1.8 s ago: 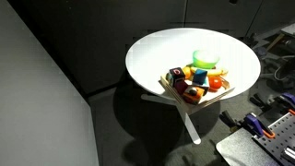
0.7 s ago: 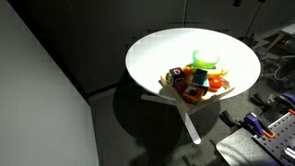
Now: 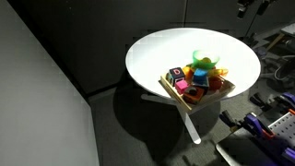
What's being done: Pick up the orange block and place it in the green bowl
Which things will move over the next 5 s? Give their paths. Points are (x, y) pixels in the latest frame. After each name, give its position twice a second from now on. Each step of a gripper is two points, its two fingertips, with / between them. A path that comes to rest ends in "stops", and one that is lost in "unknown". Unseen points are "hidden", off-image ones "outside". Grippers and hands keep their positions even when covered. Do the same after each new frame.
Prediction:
gripper: (260, 15)/(241, 18) (262, 29)/(245, 32) (264, 35)/(249, 39) (264, 36)/(249, 40) (265, 38)/(250, 42) (268, 45)/(252, 48) (258, 55)/(245, 59) (249, 62)/(237, 66) (239, 65)/(228, 69) (234, 65)/(224, 70) (230, 65)/(220, 69)

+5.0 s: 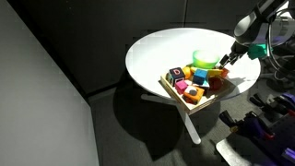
orange block: (223, 72) (223, 72) (223, 72) (224, 72) (223, 72) (223, 72) (223, 72) (223, 72) (224, 72) (227, 70) (232, 64)
gripper: (230, 65)/(220, 69) (228, 66)/(218, 70) (228, 66)/(218, 70) (229, 67)/(219, 70) (228, 67)/(218, 70) (228, 66)/(218, 70) (227, 66)/(217, 70) (227, 67)/(218, 71) (228, 69)/(219, 73) (228, 70)/(222, 72) (236, 64)/(230, 66)

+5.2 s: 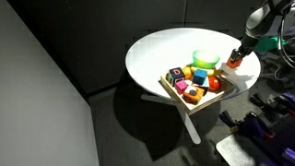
orange block: (234, 62) (229, 58) (224, 54) (219, 53) (214, 56) (210, 59) stops
gripper: (237, 62)/(231, 63) (236, 57)/(229, 58) (229, 51)/(223, 52) (222, 52)/(215, 53) (215, 54)/(209, 55) (216, 56)/(206, 57) (217, 56)/(205, 58) (218, 50)/(206, 51) (233, 49)/(220, 51) (251, 48)/(237, 51) (267, 44)/(251, 48)

